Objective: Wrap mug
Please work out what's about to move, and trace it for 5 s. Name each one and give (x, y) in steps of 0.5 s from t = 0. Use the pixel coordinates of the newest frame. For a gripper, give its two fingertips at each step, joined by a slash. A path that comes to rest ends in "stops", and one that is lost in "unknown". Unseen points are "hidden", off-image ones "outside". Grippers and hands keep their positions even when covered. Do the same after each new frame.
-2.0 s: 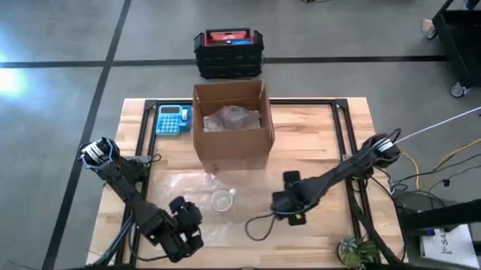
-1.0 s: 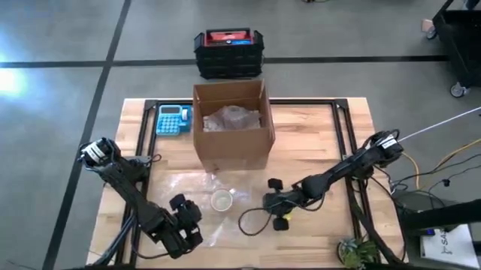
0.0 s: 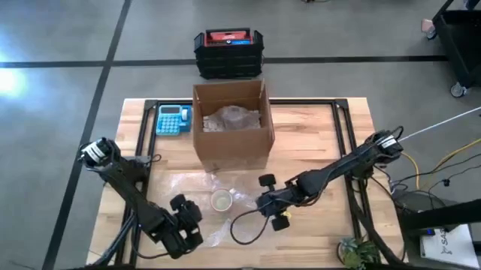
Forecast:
clear bubble wrap sheet: (216, 209) (221, 209) (224, 209) (224, 209) (222, 209) (214, 208) (205, 208) (200, 209) stops
left gripper: (190, 221)/(186, 225) (191, 221)/(187, 226) (193, 221)/(189, 225) (196, 220)/(192, 225) (198, 220)/(194, 224) (201, 218)/(198, 223) (209, 215)/(207, 219) (216, 202)/(214, 207) stops
right gripper: (256, 200)/(259, 210) (268, 201)/(274, 217) (281, 203)/(287, 215) (283, 208)/(286, 213) (275, 210)/(277, 213) (249, 213)/(251, 216) (224, 204)/(225, 207) (213, 198)/(214, 202) (217, 192)/(219, 202) (246, 184)/(249, 200) (234, 192)/(236, 206)

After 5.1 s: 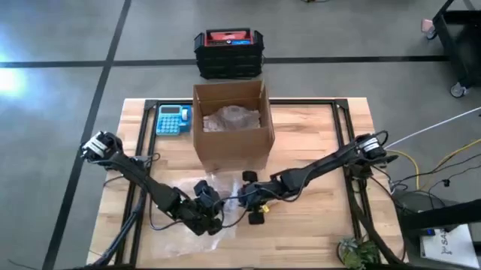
left gripper: (219, 201)/(217, 205) (220, 203)/(218, 208) (220, 203)/(218, 208) (220, 204)/(218, 208) (222, 206)/(219, 210) (223, 208)/(221, 213) (223, 207)/(221, 212) (222, 205)/(219, 210) (221, 205)/(218, 210) (222, 205)/(219, 210) (226, 209)/(223, 213)
right gripper: (232, 194)/(234, 208) (228, 209)/(230, 214) (223, 207)/(225, 210) (218, 202)/(220, 206) (220, 202)/(221, 206) (220, 202)/(222, 206) (221, 202)/(222, 207) (230, 198)/(232, 207) (242, 193)/(245, 209) (234, 201)/(236, 213) (229, 207)/(231, 213)

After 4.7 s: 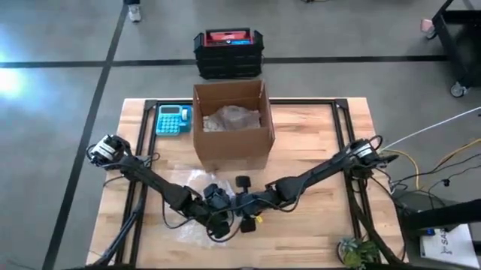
right gripper: (228, 205)/(229, 214) (230, 208)/(232, 213) (231, 209)/(232, 214) (224, 210)/(226, 215) (219, 211)/(220, 216) (219, 211)/(220, 217) (221, 212)/(223, 218) (228, 212)/(231, 221) (235, 212)/(239, 225) (235, 214)/(239, 226) (226, 218)/(229, 225)

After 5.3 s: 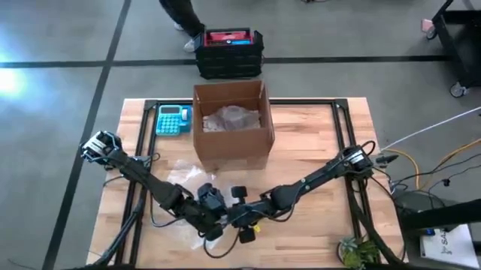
clear bubble wrap sheet: (198, 205) (198, 205) (198, 205) (198, 205) (198, 205) (198, 205) (198, 205) (198, 206) (198, 206) (202, 209) (210, 210)
left gripper: (223, 212)/(220, 217) (222, 212)/(219, 217) (221, 213)/(218, 218) (222, 214)/(220, 218) (216, 209)/(214, 214) (202, 202)/(200, 207) (184, 198)/(178, 205) (174, 198)/(166, 207) (176, 197)/(172, 202) (200, 204)/(198, 208) (214, 213)/(213, 217)
right gripper: (221, 220)/(223, 225) (219, 217)/(221, 221) (218, 212)/(220, 216) (220, 213)/(222, 218) (221, 213)/(222, 218) (222, 213)/(223, 218) (222, 213)/(223, 218) (222, 213)/(223, 218) (222, 213)/(223, 218) (222, 213)/(223, 218) (227, 210)/(230, 218)

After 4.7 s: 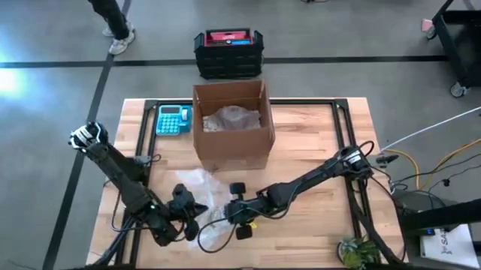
clear bubble wrap sheet: (204, 209) (215, 210) (215, 211) (214, 213) (210, 216) (212, 216) (217, 214) (219, 213) (219, 215) (219, 220) (219, 222)
left gripper: (208, 206)/(207, 209) (219, 218)/(216, 222) (218, 221)/(216, 224) (219, 219)/(214, 230) (197, 217)/(192, 233) (202, 219)/(198, 230) (215, 221)/(212, 226) stops
right gripper: (222, 213)/(223, 218) (231, 208)/(234, 219) (222, 215)/(225, 223) (218, 220)/(220, 225) (218, 220)/(221, 225) (219, 220)/(221, 225) (220, 219)/(222, 225) (222, 205)/(224, 213) (220, 206)/(221, 212) (214, 226)/(217, 230) (216, 228)/(218, 232)

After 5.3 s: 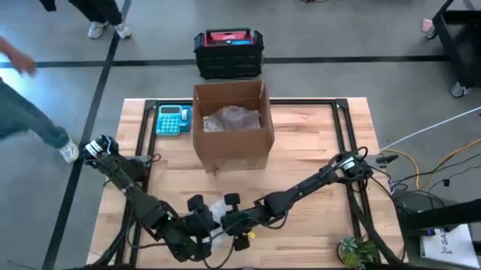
left gripper: (219, 224)/(217, 229) (218, 222)/(216, 227) (216, 221)/(214, 226) (217, 222)/(214, 226) (217, 223)/(215, 227) (214, 222)/(211, 228) (211, 223)/(207, 231) (209, 228)/(205, 236) (208, 232)/(203, 242) (210, 235)/(205, 245) (217, 235)/(214, 241)
right gripper: (218, 228)/(220, 232) (219, 215)/(221, 224) (220, 208)/(221, 220) (217, 222)/(219, 227) (214, 226)/(216, 230) stops

